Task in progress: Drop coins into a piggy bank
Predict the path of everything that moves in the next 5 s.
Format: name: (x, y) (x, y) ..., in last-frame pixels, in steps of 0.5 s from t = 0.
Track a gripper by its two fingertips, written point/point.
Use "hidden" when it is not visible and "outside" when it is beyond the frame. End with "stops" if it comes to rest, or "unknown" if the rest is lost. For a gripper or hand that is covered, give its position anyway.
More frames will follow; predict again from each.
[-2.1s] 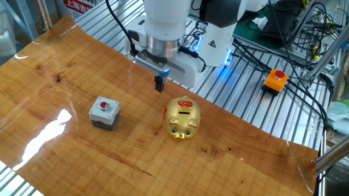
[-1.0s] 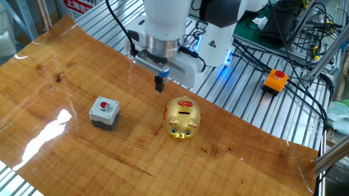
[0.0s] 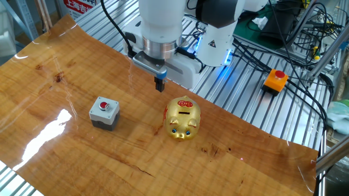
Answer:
gripper: (160, 89)/(160, 89) (150, 91)/(150, 91) (140, 90)/(140, 90) (140, 91)/(140, 91) (140, 91)/(140, 91) (140, 91)/(140, 91) (138, 92)/(138, 92) (135, 93)/(135, 93) (123, 96)/(123, 96) (117, 96)/(117, 96) (111, 95)/(111, 95)

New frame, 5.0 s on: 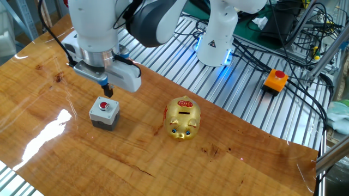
gripper: (110, 95)/(110, 95) (106, 97)/(106, 97) (105, 99)/(105, 99) (105, 101)/(105, 101) (106, 101)/(106, 101) (106, 100)/(106, 100) (106, 101)/(106, 101) (105, 103)/(105, 103) (103, 105)/(103, 105) stops

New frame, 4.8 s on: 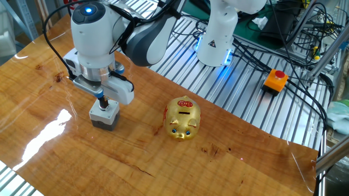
gripper: (104, 106)/(104, 106) (105, 106)/(105, 106) (105, 106)/(105, 106) (105, 106)/(105, 106) (95, 102)/(116, 113) (97, 104)/(118, 114) stops

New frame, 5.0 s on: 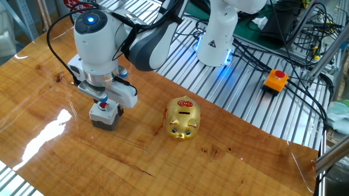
small silver coin: (107, 107) (107, 107) (107, 107) (107, 107) (108, 107) (109, 107) (109, 108) (109, 106) (112, 104) (120, 100) (126, 98)
gripper: (99, 103)/(120, 114) (99, 103)/(120, 113) (99, 103)/(120, 113) (99, 103)/(120, 113) (99, 103)/(120, 113) (99, 103)/(120, 113) (109, 108)/(109, 108) (109, 106)/(109, 106) (110, 104)/(110, 104) (120, 100)/(120, 100) (125, 98)/(125, 98)

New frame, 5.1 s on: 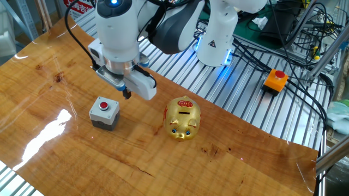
small silver coin: (127, 97) (132, 96) (132, 96) (132, 96) (138, 96) (148, 95) (161, 94) (172, 95) (177, 97) (183, 100) (185, 104)
gripper: (127, 97)/(127, 97) (131, 96)/(131, 96) (132, 95)/(132, 95) (131, 96)/(131, 96) (134, 96)/(134, 96) (144, 94)/(144, 94) (158, 94)/(158, 94) (169, 94)/(169, 94) (176, 96)/(176, 96) (183, 99)/(183, 99) (185, 102)/(185, 102)

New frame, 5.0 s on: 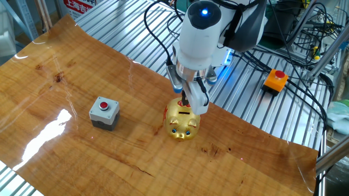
small silver coin: (185, 104) (185, 108) (184, 109) (185, 111) (185, 111) (186, 111) (187, 112) (187, 112) (187, 113) (187, 113) hidden
gripper: (185, 103)/(185, 103) (185, 106)/(185, 106) (185, 108)/(185, 108) (185, 110)/(185, 110) stops

